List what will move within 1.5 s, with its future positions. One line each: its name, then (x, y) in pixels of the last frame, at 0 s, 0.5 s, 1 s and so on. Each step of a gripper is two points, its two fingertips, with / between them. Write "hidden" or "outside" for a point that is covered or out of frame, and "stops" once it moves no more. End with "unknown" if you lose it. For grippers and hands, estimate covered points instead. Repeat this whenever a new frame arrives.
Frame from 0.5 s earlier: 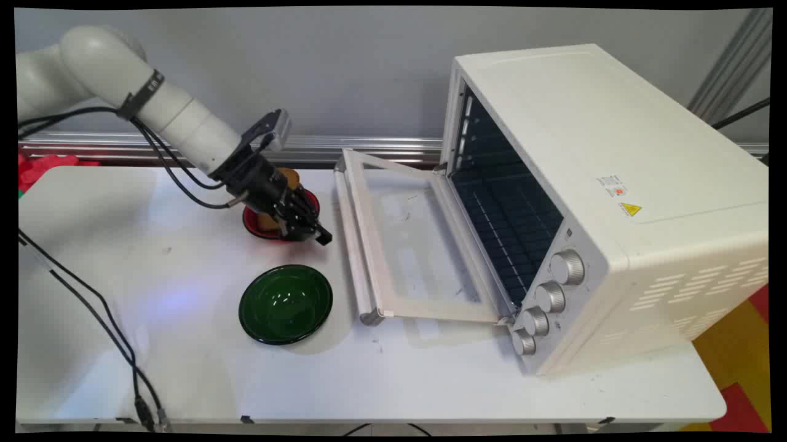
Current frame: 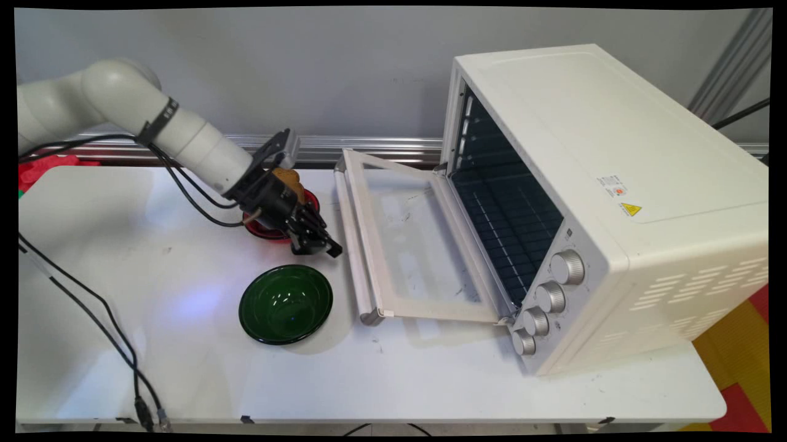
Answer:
oven door with glass window: (413, 238) (413, 238) (426, 224) (440, 210)
black robot gripper: (336, 255)/(338, 249) (348, 252)/(350, 246) (374, 226)/(375, 220) (400, 198)/(402, 192)

